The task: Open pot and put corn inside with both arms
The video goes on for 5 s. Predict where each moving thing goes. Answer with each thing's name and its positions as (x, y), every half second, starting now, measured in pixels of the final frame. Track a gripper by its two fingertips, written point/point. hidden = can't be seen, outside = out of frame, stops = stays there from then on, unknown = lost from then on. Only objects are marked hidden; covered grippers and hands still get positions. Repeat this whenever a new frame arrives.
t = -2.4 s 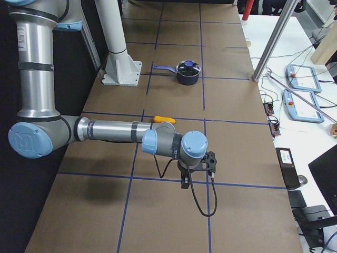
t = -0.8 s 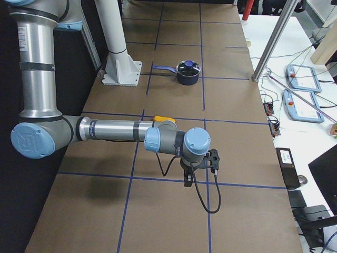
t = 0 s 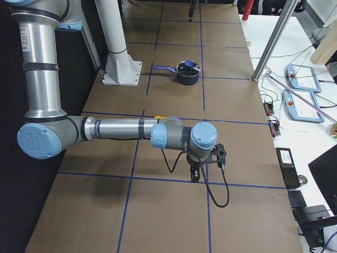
robot's left gripper: (191, 18)/(189, 22) (187, 28)/(187, 34) (189, 43)/(189, 50) (188, 55)/(188, 62) (188, 58)/(188, 65) (189, 60)/(188, 67) (189, 62)/(189, 69) (189, 62)/(189, 69) (188, 62)/(189, 69) (186, 62)/(187, 69) (186, 63)/(187, 69)
robot's right gripper: (192, 158)/(193, 177) (193, 156)/(193, 175) (193, 154)/(194, 173) (193, 152)/(194, 171) (194, 151)/(195, 170) (194, 151)/(196, 170) stops

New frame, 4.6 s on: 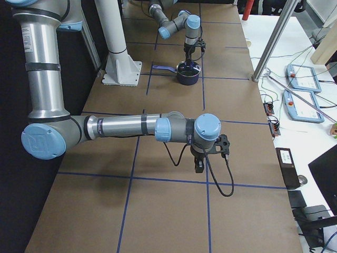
glass lid with blue knob: (189, 67) (188, 66) (188, 65) (188, 62) (187, 57) (186, 52) (185, 49) (184, 50) (184, 52) (184, 54) (184, 55)
robot's left gripper: (186, 62)/(187, 69) (186, 63)/(187, 69) (187, 63)/(187, 68) (185, 58)/(185, 62) (184, 50)/(184, 55) (183, 44)/(183, 49) (182, 45)/(182, 49) (182, 46)/(181, 51) stops
robot's right gripper: (196, 149)/(197, 168) (196, 149)/(197, 168) (197, 149)/(198, 168) (197, 148)/(199, 167) (199, 136)/(200, 154) (197, 121)/(198, 138) (193, 108)/(192, 122) (188, 102)/(186, 115) (185, 101)/(183, 114) (184, 102)/(182, 114) (181, 104)/(179, 116)

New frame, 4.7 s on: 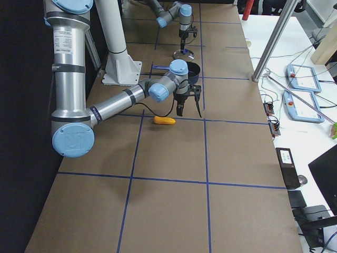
yellow corn cob: (165, 121) (165, 121) (165, 121) (165, 121) (165, 121) (165, 120) (165, 120) (167, 111) (171, 98) (178, 79) (184, 69)
robot's left gripper: (182, 49)/(181, 53) (181, 46)/(180, 51) (182, 38)/(182, 43) (184, 35)/(184, 40) (185, 32)/(186, 37) (186, 29)/(187, 34) (190, 19)/(190, 24) (192, 7)/(191, 11) (192, 1)/(190, 5) outside/(189, 2) outside/(189, 1)
robot's right gripper: (183, 103)/(181, 116) (179, 105)/(176, 117) (172, 107)/(170, 118) (167, 111)/(165, 122) (166, 114)/(164, 125) (164, 117)/(162, 125) (164, 119)/(163, 123) (165, 112)/(164, 116) (169, 98)/(169, 103) (176, 77)/(176, 81) (184, 66)/(184, 70)

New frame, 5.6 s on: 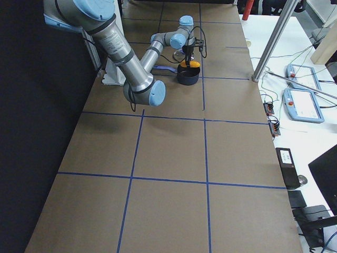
yellow corn cob: (190, 64) (189, 67) (187, 70) stops
robot's right gripper: (189, 64)/(189, 67) (190, 62)/(188, 68) (193, 63)/(192, 72) (195, 77)/(197, 87) (198, 99)/(201, 111) (195, 133)/(198, 148) (187, 157)/(190, 176) (182, 163)/(184, 181) stops

